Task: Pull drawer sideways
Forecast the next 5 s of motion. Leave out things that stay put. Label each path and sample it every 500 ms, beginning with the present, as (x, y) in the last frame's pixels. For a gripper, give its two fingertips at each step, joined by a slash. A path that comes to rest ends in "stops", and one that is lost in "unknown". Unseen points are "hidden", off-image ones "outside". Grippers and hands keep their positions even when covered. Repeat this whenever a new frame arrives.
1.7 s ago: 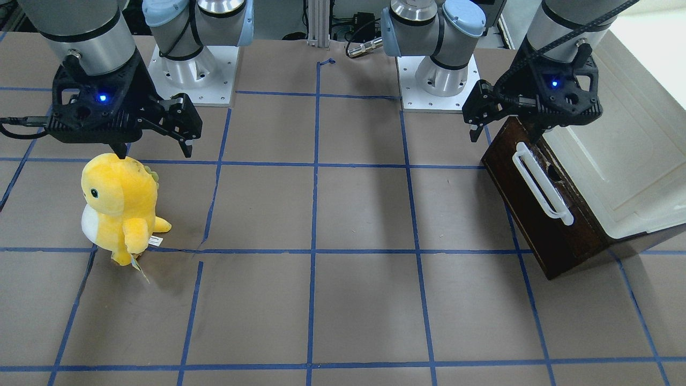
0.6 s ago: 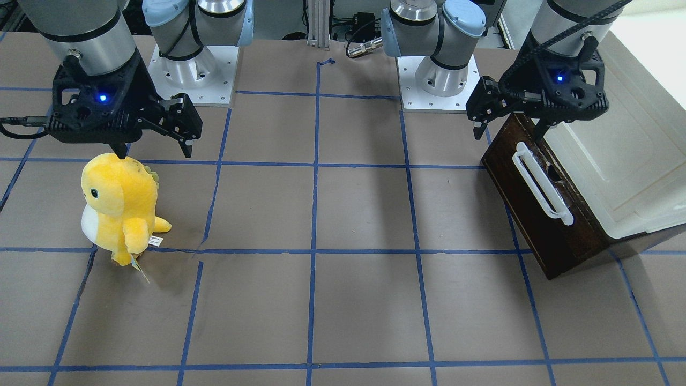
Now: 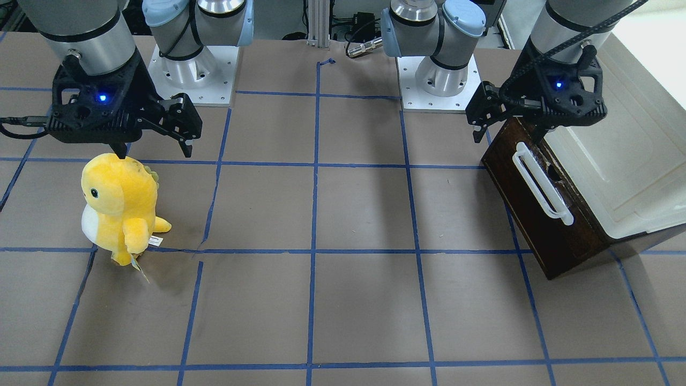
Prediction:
right gripper: (477, 143)/(535, 145) (477, 161)/(532, 164) (478, 179)/(530, 183) (489, 197)/(533, 193) (506, 208)/(540, 190) (516, 206)/(544, 186) (526, 203)/(549, 182) (533, 201)/(552, 179) stops

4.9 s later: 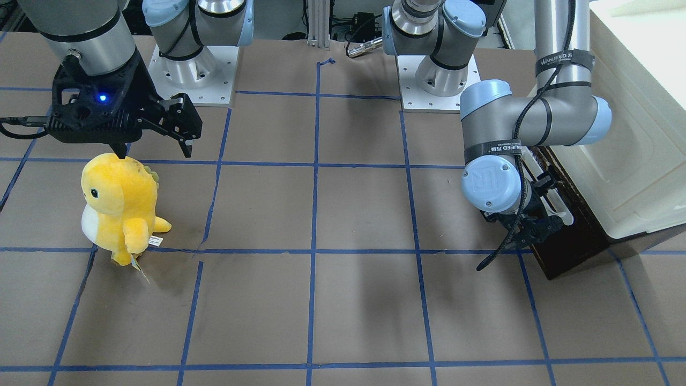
right gripper: (537, 199)/(554, 179) (539, 198)/(554, 179) (540, 197)/(554, 179) (541, 195)/(554, 179) (542, 193)/(553, 179) (543, 191)/(553, 179) stops

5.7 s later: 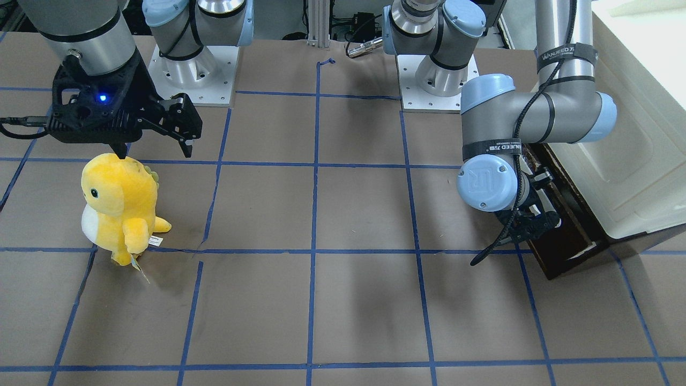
dark wooden drawer with white handle: (569, 190) (564, 191) (560, 192) (556, 193) (554, 194) (552, 194) (550, 194) (547, 195) (542, 196) (534, 198) (531, 199)
right gripper: (536, 188)/(544, 180) (530, 189)/(539, 181) (525, 190)/(534, 182) (520, 191)/(530, 182) (517, 191)/(526, 183) (514, 192)/(524, 184) (512, 193)/(522, 184) (508, 194)/(518, 185) (501, 195)/(510, 187) (490, 198)/(499, 189) (487, 199)/(496, 189)

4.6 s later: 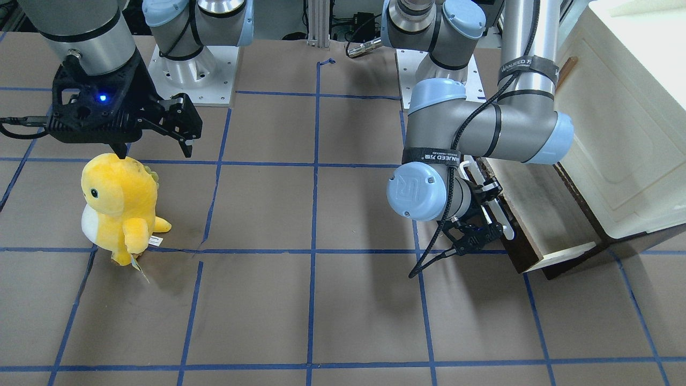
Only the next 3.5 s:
right gripper: (489, 198)/(497, 190) (486, 199)/(496, 189) (484, 199)/(494, 188) (481, 199)/(492, 188) (455, 194)/(483, 180) (422, 184)/(472, 180) (451, 167)/(512, 168) (475, 155)/(537, 159)

